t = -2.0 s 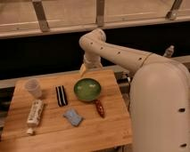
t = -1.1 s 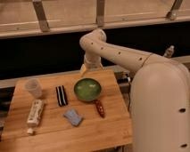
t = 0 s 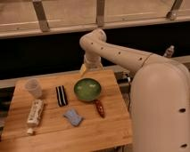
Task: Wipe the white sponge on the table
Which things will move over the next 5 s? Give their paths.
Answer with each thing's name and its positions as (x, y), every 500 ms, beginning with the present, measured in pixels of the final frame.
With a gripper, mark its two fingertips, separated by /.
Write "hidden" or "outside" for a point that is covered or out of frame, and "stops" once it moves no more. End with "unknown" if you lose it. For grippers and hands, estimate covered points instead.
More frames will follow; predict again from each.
light blue-grey sponge: (73, 117) (73, 117) (73, 117) (73, 117) (73, 117) (73, 117) (73, 117) (73, 117) (74, 118) (76, 117) (79, 117)
robot's right gripper: (82, 76)/(99, 70) (81, 74)/(99, 67) (80, 86)/(98, 80) (79, 87)/(97, 81) (78, 102)/(97, 95) (73, 115)/(92, 109) (73, 115)/(92, 109) (71, 116)/(89, 110) (71, 118)/(89, 111) (75, 117)/(82, 114) (78, 116)/(79, 116)

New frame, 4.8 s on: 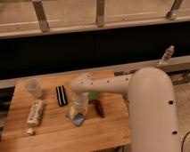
light blue-grey sponge: (76, 118) (83, 116) (91, 114) (96, 111) (86, 115) (87, 118) (88, 121) (88, 116) (77, 114) (64, 121) (70, 124)
robot's right gripper: (78, 116)/(79, 116) (79, 116)/(80, 116) (94, 113)/(95, 113) (100, 109)/(101, 109) (87, 114)/(88, 114) (74, 122)/(76, 122) (86, 122)/(87, 122) (96, 111)/(97, 110) (82, 110)/(83, 109) (64, 118)/(65, 117) (71, 123)/(72, 122)

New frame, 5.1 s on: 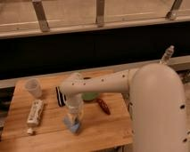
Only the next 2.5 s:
light blue-grey sponge: (72, 124) (74, 121) (75, 117) (74, 121) (76, 120) (80, 117)
robot's right gripper: (74, 121)/(76, 121) (86, 109)/(87, 109) (81, 107)/(82, 107) (75, 120)/(78, 118) (72, 122)/(85, 114) (75, 117)/(90, 109)

